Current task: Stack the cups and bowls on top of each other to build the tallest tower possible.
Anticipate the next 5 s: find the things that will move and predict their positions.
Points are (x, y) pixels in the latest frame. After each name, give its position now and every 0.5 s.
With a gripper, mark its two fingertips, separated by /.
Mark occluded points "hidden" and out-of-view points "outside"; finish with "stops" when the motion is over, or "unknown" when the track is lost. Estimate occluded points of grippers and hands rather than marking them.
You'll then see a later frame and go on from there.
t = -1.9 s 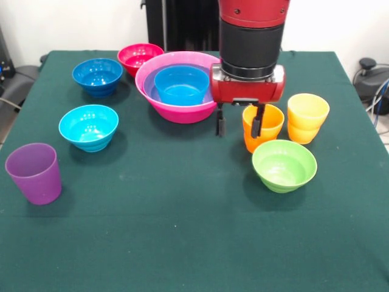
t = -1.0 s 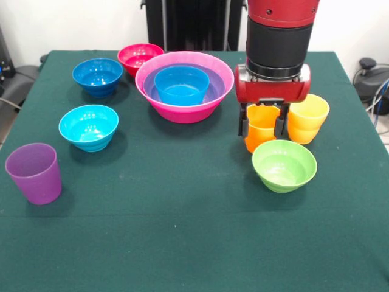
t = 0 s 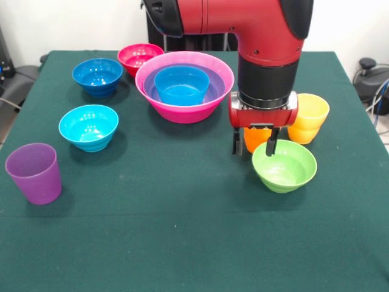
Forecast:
light green bowl: (284, 166) (284, 166) (284, 166) (284, 166) (285, 166) (287, 168) (287, 168) (288, 163) (291, 147) (297, 124) (294, 115)
gripper: (268, 156)/(244, 155) (269, 160)/(245, 160) (270, 166)/(246, 166) (270, 170)/(247, 170) (265, 170)/(251, 170) (259, 171)/(259, 171) (259, 171)/(259, 171) (261, 169)/(261, 169) (263, 142)/(263, 142) (267, 117)/(267, 117) (264, 106)/(264, 106)

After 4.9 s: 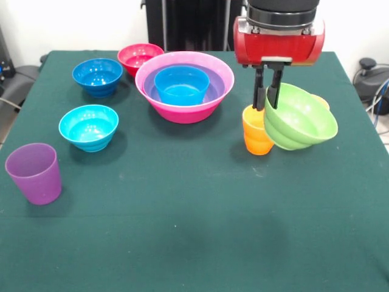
light green bowl: (300, 117) (273, 108) (250, 107) (239, 103) (257, 83) (247, 82) (207, 88) (194, 78) (184, 72) (179, 70) (170, 66)
gripper: (266, 108)/(266, 108) (234, 102)/(234, 102) (204, 106)/(204, 106) (214, 95)/(214, 95) (229, 76)/(229, 76) (215, 78)/(215, 78) (170, 84)/(170, 84) (155, 74)/(155, 74) (156, 67)/(156, 67) (146, 66)/(146, 66) (141, 61)/(141, 61)

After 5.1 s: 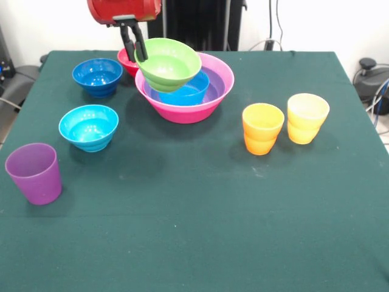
light green bowl: (168, 64) (174, 56) (183, 53) (199, 52) (211, 54) (211, 54) (188, 47) (174, 42) (170, 41) (170, 46) (174, 50)
gripper: (141, 61)/(141, 61) (146, 53)/(146, 53) (157, 50)/(157, 50) (172, 50)/(172, 50) (186, 52)/(186, 52) (185, 51)/(185, 51) (161, 44)/(161, 44) (146, 35)/(146, 35) (145, 37)/(145, 37) (147, 42)/(147, 42) (150, 45)/(150, 45)

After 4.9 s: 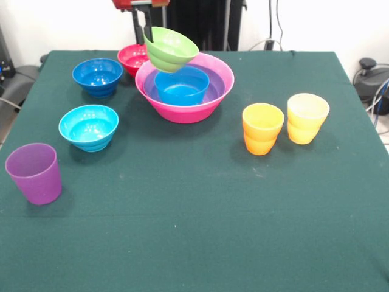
light green bowl: (171, 49) (185, 54) (198, 56) (202, 62) (204, 64) (194, 64) (176, 66) (171, 71) (182, 72) (184, 72) (187, 81)
gripper: (148, 44)/(148, 44) (163, 49)/(163, 49) (179, 53)/(179, 53) (182, 59)/(182, 59) (184, 63)/(184, 63) (175, 63)/(175, 63) (152, 63)/(152, 63) (150, 68)/(150, 68) (161, 69)/(161, 69) (164, 69)/(164, 69) (173, 68)/(154, 71)

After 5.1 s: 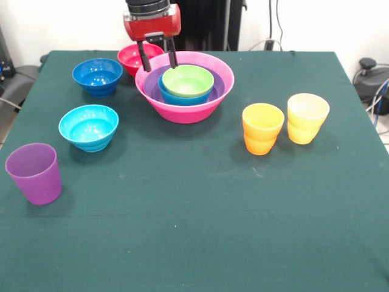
gripper: (173, 68)/(154, 71) (174, 68)/(154, 71) (174, 68)/(155, 71) (172, 67)/(153, 70) (158, 58)/(138, 60) (150, 49)/(129, 51) (146, 50)/(125, 51) (130, 45)/(109, 46) (112, 40)/(92, 40) (108, 38)/(88, 38) (102, 36)/(82, 37)

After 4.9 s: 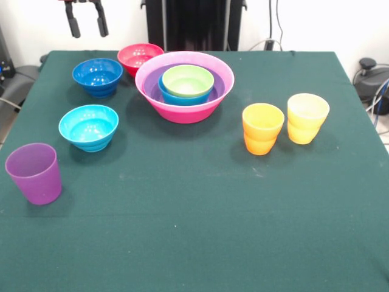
gripper: (104, 37)/(84, 38) (92, 32)/(73, 33) (88, 28)/(69, 28) (96, 23)/(77, 24) (103, 20)/(85, 21) (103, 21)/(85, 22) (109, 27)/(91, 28) (113, 37)/(96, 39) (116, 45)/(99, 47) (112, 51)/(95, 52) (107, 56)/(91, 57)

